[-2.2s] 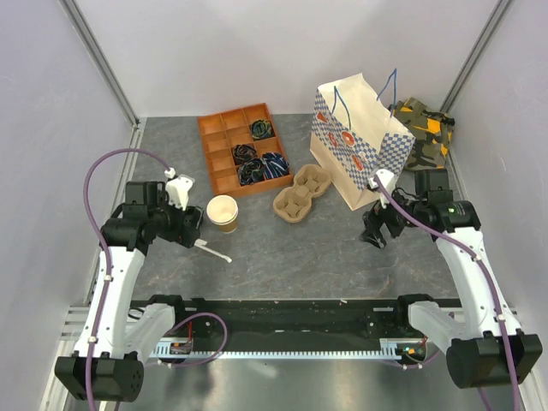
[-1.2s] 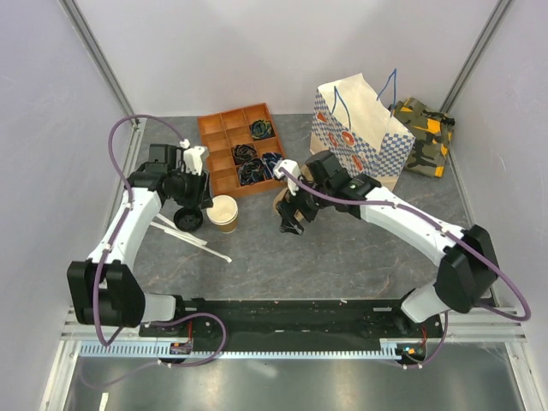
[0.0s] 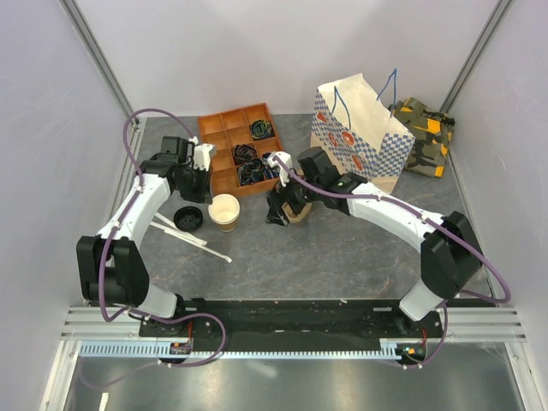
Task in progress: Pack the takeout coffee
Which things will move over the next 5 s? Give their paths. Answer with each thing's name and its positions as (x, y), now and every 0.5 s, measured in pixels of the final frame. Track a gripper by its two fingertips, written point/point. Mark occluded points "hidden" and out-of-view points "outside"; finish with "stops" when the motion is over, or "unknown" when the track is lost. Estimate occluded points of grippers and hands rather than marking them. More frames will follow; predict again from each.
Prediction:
brown paper cup: (224, 212) (225, 203) (225, 195) (241, 213) (254, 227) (254, 225) (257, 229) (267, 239) (268, 243) stops
robot's left gripper: (211, 201)/(211, 201) (215, 202)/(215, 202) (215, 196)/(215, 196) (220, 191)/(220, 191) (248, 219)/(248, 219) (239, 209)/(239, 209) (252, 217)/(252, 217) (258, 229)/(258, 229) (249, 216)/(263, 227) (162, 191)/(177, 193) (166, 213)/(171, 213)
robot's right gripper: (267, 221)/(280, 201) (257, 218)/(271, 207) (253, 215)/(266, 205) (270, 181)/(286, 162) (289, 196)/(305, 172) (290, 199)/(305, 176) (290, 203)/(305, 180) (290, 205)/(305, 182) (290, 205)/(305, 183) (287, 208)/(301, 187) (285, 210)/(298, 189)

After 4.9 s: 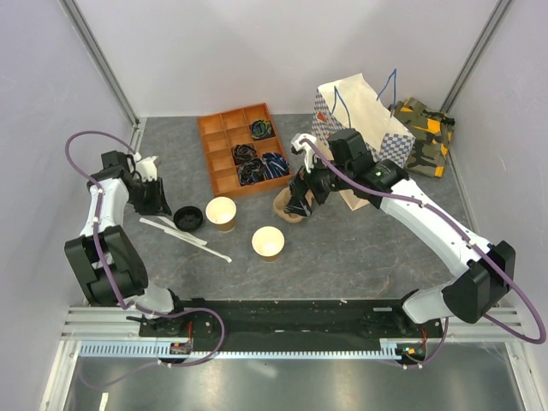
black cup lid: (188, 218) (188, 218) (188, 218) (185, 211) (181, 199) (191, 211) (193, 211) (193, 215) stops
black cup lid: (188, 219) (188, 219) (188, 219) (185, 214) (182, 206) (191, 217) stops
robot's left gripper: (166, 214)/(170, 213) (171, 215)/(177, 215) (173, 216)/(177, 216) (174, 215)/(174, 215) (168, 198)/(168, 198) (178, 212)/(178, 212) (180, 210)/(182, 210) (176, 209)/(185, 209) (186, 218)/(191, 221) (179, 210)/(183, 212) (178, 209)/(184, 211)

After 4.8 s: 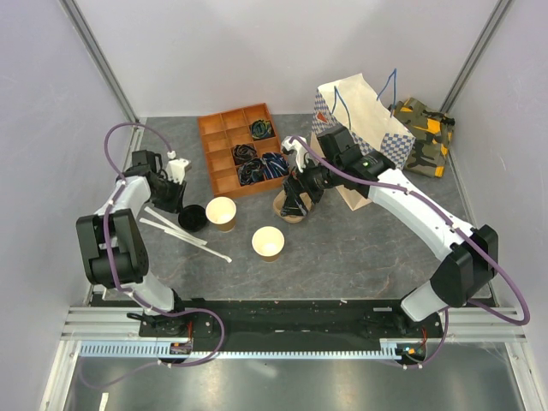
black cup lid: (193, 217) (193, 217) (193, 217) (192, 215) (190, 208) (190, 208) (189, 204) (188, 203) (188, 202) (190, 194) (240, 142)
robot's left gripper: (178, 209)/(182, 211) (181, 210)/(186, 212) (182, 211)/(184, 212) (182, 211)/(182, 211) (180, 204)/(180, 204) (181, 206)/(181, 206) (178, 202)/(178, 202) (177, 202)/(177, 202) (178, 200)/(178, 200) (177, 192)/(178, 192) (173, 168)/(191, 174)
robot's right gripper: (282, 213)/(293, 193) (281, 214)/(292, 194) (281, 214)/(293, 195) (281, 215)/(292, 196) (277, 213)/(288, 194) (225, 192)/(238, 178) (198, 187)/(212, 180) (194, 199)/(208, 194) (191, 201)/(200, 198) (197, 194)/(200, 193) (239, 146)/(241, 145)

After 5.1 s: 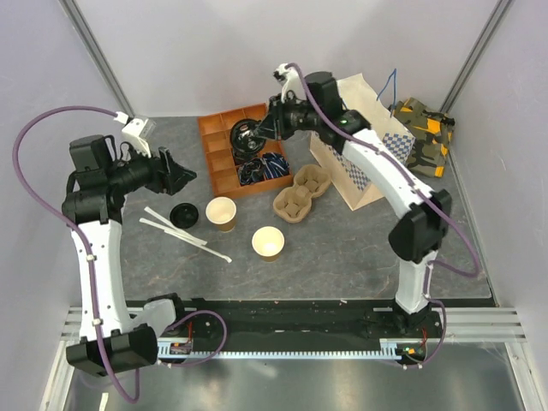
black cup lid: (247, 136) (279, 194) (266, 220) (246, 228) (242, 234) (240, 235) (242, 231) (250, 230) (260, 233) stops
robot's left gripper: (178, 166)/(195, 173) (213, 210)/(217, 207) (226, 248)/(222, 229) (229, 245)/(224, 228) (233, 241)/(230, 234) (233, 239)/(231, 235) (233, 234)/(231, 230) (244, 230)/(244, 228) (254, 233)/(255, 231) stops
robot's right gripper: (253, 134)/(256, 133) (287, 187)/(289, 182) (266, 221)/(267, 221) (242, 232)/(242, 233) (239, 242)/(239, 242) (246, 244)/(246, 245) (280, 233)/(282, 229) (302, 203)/(321, 171) (296, 229)/(309, 215) (290, 235)/(296, 228) (282, 243)/(287, 240)

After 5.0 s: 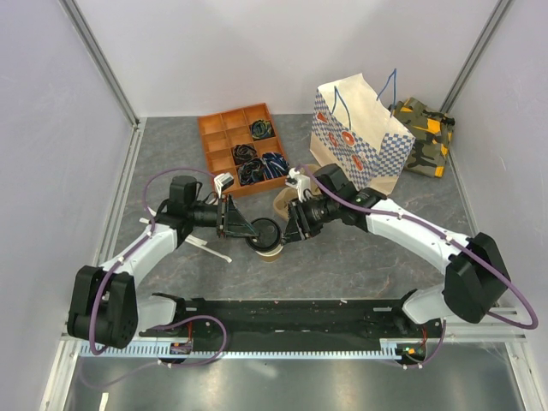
robot's left gripper: (257, 235)/(258, 233) (257, 235)/(258, 233) (257, 235)/(258, 233) (257, 234)/(258, 233) (257, 236)/(258, 235) (258, 237)/(258, 235) (256, 241)/(259, 235) (251, 240)/(257, 236) (243, 230)/(251, 233) stops
robot's right gripper: (282, 243)/(287, 240) (283, 236)/(287, 235) (280, 234)/(283, 234) (279, 235)/(281, 235) (279, 237)/(279, 237) (281, 237)/(281, 237) (282, 238)/(282, 238) (289, 239)/(289, 239) (290, 235)/(290, 235) (287, 235)/(287, 235) (286, 225)/(286, 225)

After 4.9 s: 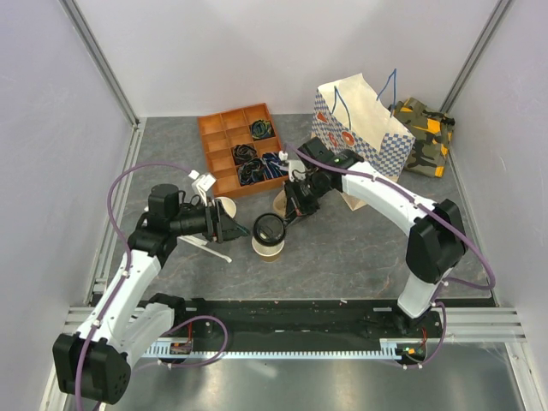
black cup lid: (269, 229) (274, 235) (272, 235) (271, 236) (270, 237) (269, 238) stops
robot's right gripper: (286, 226)/(286, 226) (289, 229)/(289, 229) (286, 231)/(286, 231) (285, 231)/(285, 231) (285, 232)/(285, 232) (284, 233)/(284, 233) (283, 233)/(283, 233) (283, 233)/(283, 233) (281, 233)/(282, 233) (281, 230)/(286, 229) (273, 214)/(284, 208)

